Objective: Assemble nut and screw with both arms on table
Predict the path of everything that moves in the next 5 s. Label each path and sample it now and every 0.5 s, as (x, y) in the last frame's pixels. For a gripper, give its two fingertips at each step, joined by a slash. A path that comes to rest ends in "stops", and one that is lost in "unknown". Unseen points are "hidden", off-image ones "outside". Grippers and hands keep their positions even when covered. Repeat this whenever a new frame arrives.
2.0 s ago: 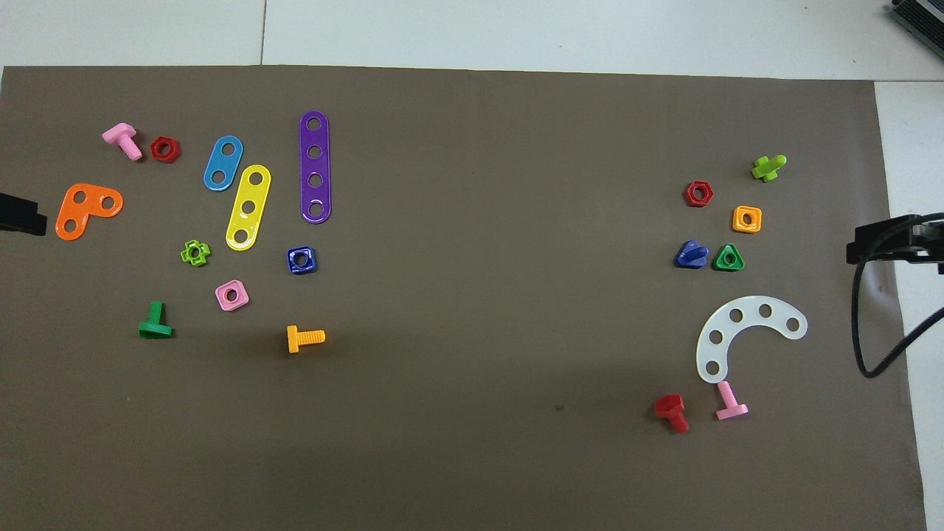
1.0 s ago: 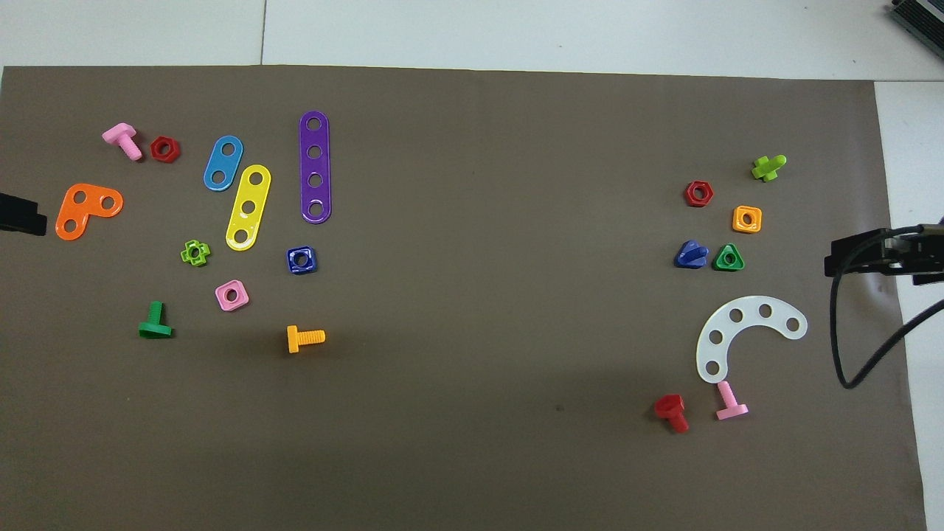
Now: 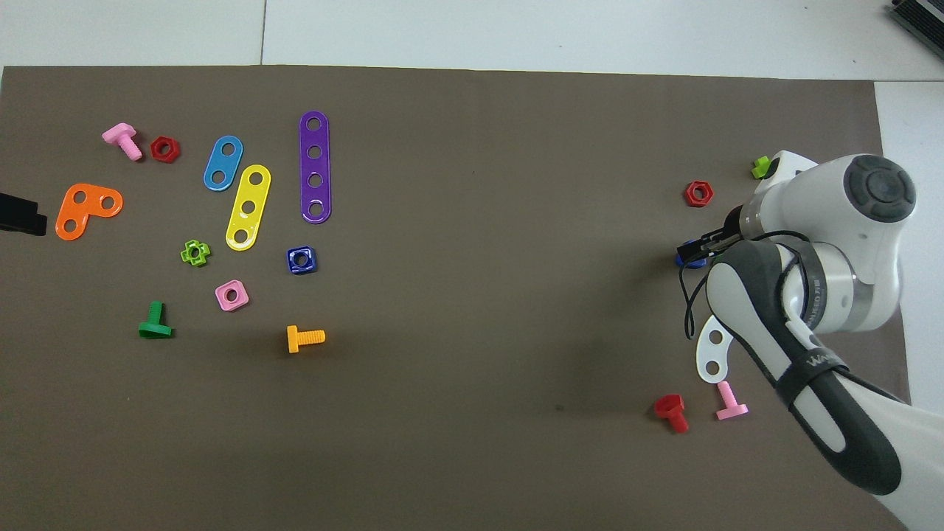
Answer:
blue triangular-head screw: (690, 255) (690, 255) (689, 254) (678, 229) (588, 214) hidden hidden hidden (435, 257) stops
blue square nut: (301, 260) (301, 260) (301, 260) (301, 260) (301, 260) (301, 260) (301, 260) (301, 260) (301, 259) (312, 254) (381, 232)
robot's left gripper: (34, 224)/outside (35, 224)/outside (51, 228)/outside (90, 246)/(13, 242) (223, 232)/(165, 233) (282, 229)/(234, 230) (315, 240)/(274, 241) (314, 253)/(276, 254) (315, 261)/(284, 261) (319, 255)/(294, 256) (391, 232)/(364, 235)
robot's right gripper: (729, 235)/(682, 253) (705, 251)/(682, 261) (695, 256)/(685, 260) (683, 229)/(672, 232) (556, 225)/(543, 224) (461, 256)/(450, 254) (438, 260)/(428, 258) (457, 259)/(416, 253) (592, 210)/(530, 194) (771, 233)/(699, 227) (930, 269)/(849, 266)

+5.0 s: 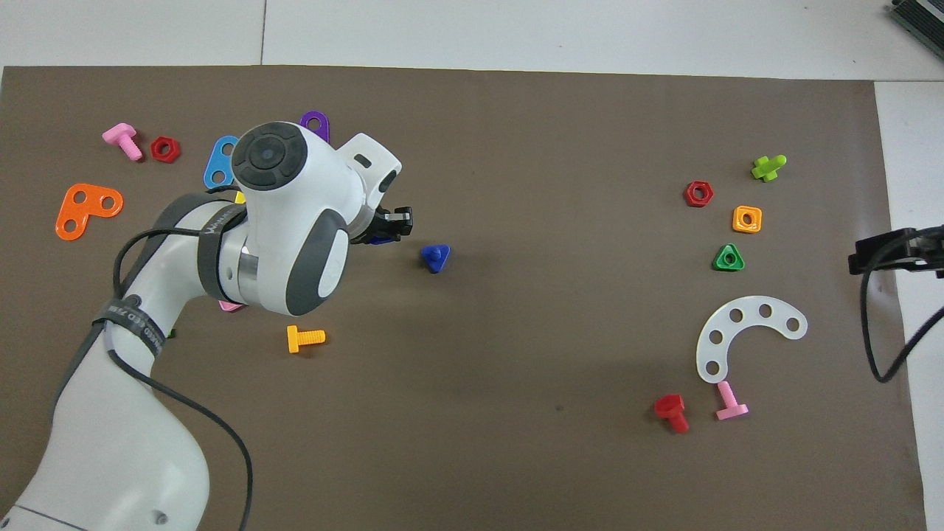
blue square nut: (381, 232) (435, 242) (438, 246) (438, 249) (436, 259) stops
robot's left gripper: (389, 232)/(363, 235) (449, 243)/(423, 246) (446, 246)/(420, 249) (447, 247)/(421, 250) (445, 262)/(419, 264) (444, 264)/(416, 267) (453, 254)/(401, 259) (317, 181)/(260, 187) (144, 208)/(86, 207) (78, 240)/(6, 235) (76, 245)/outside
robot's right gripper: (928, 269)/(848, 265) outside/(891, 279) outside/(864, 277) outside/(860, 278) outside/(860, 278) outside/(860, 279) outside/(860, 280) outside/(860, 280) (937, 281)/(853, 278) (935, 273)/(851, 270) (933, 274)/(850, 270)

